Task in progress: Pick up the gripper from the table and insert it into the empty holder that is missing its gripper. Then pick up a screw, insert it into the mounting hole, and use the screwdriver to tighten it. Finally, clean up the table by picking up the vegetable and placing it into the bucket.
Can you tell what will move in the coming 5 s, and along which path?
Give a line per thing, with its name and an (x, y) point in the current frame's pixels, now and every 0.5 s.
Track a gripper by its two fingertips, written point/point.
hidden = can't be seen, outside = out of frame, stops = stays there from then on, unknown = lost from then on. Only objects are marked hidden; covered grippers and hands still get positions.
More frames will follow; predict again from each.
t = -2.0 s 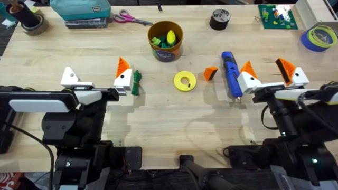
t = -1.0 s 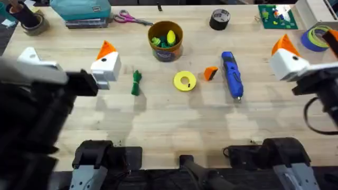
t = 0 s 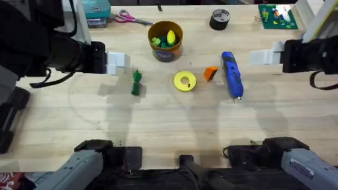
left gripper: (98, 64)/(130, 62) (110, 69)/(141, 69) (121, 77)/(149, 78) (128, 78)/(148, 79) (132, 78)/(143, 80) (132, 75)/(139, 77) (117, 50)/(127, 53) (108, 48)/(119, 51) (92, 49)/(138, 50) (93, 43)/(139, 44) (82, 40)/(129, 41)

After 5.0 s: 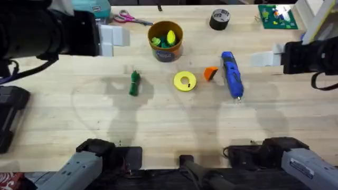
left gripper: (82, 40)/(129, 41) (69, 38)/(120, 38) (70, 43)/(123, 42) (74, 50)/(129, 48) (79, 58)/(133, 54) (90, 57)/(144, 61) (124, 63)/(169, 91) (134, 71)/(172, 105) (143, 79)/(176, 119) (147, 82)/(177, 124) (147, 82)/(177, 124)

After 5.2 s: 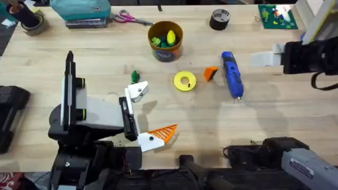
right gripper: (251, 61)/(289, 61) (251, 60)/(288, 60) (229, 58)/(264, 52) (212, 57)/(244, 47) (210, 64)/(241, 55) (205, 73)/(235, 65) (203, 74)/(231, 68) (200, 73)/(228, 69) (199, 74)/(225, 69) (203, 74)/(221, 70) (210, 72)/(216, 71)

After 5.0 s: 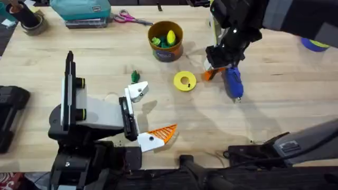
orange gripper finger piece: (211, 73) (207, 53) (204, 33) (192, 22) (179, 38) (176, 54) (173, 67) (170, 80) (167, 91) (166, 95) (165, 99)
right gripper: (210, 72)/(216, 71) (206, 52)/(212, 53) (201, 32)/(207, 35) (192, 21)/(198, 27) (183, 37)/(187, 43) (182, 53)/(185, 58) (179, 66)/(182, 70) (176, 78)/(179, 83) (173, 89)/(176, 93) (172, 93)/(175, 97) (171, 97)/(174, 101)

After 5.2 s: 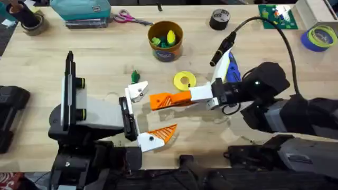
orange gripper finger piece: (164, 100) (164, 98) (163, 98) (162, 97) (161, 98) (159, 98) (157, 97) (157, 97) (156, 96) (151, 94) (147, 92)
right gripper: (171, 99)/(173, 102) (170, 96)/(173, 101) (169, 96)/(171, 101) (168, 95)/(170, 101) (166, 96)/(169, 101) (165, 96)/(167, 101) (163, 95)/(166, 101) (163, 94)/(165, 100) (162, 94)/(164, 100) (157, 91)/(160, 97) (153, 89)/(156, 96)

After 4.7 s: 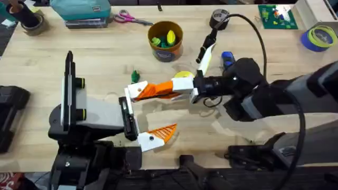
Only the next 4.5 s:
left gripper: (147, 82)/(177, 123) (147, 82)/(177, 123) (147, 82)/(176, 123) (146, 81)/(176, 122) (151, 83)/(176, 123) (165, 91)/(176, 123) stops
right gripper: (155, 89)/(157, 96) (152, 89)/(155, 95) (151, 88)/(154, 95) (150, 87)/(153, 94) (149, 86)/(153, 96) (150, 82)/(154, 97) (160, 75)/(162, 91) (185, 62)/(184, 80) (208, 60)/(213, 77) (222, 63)/(240, 69)

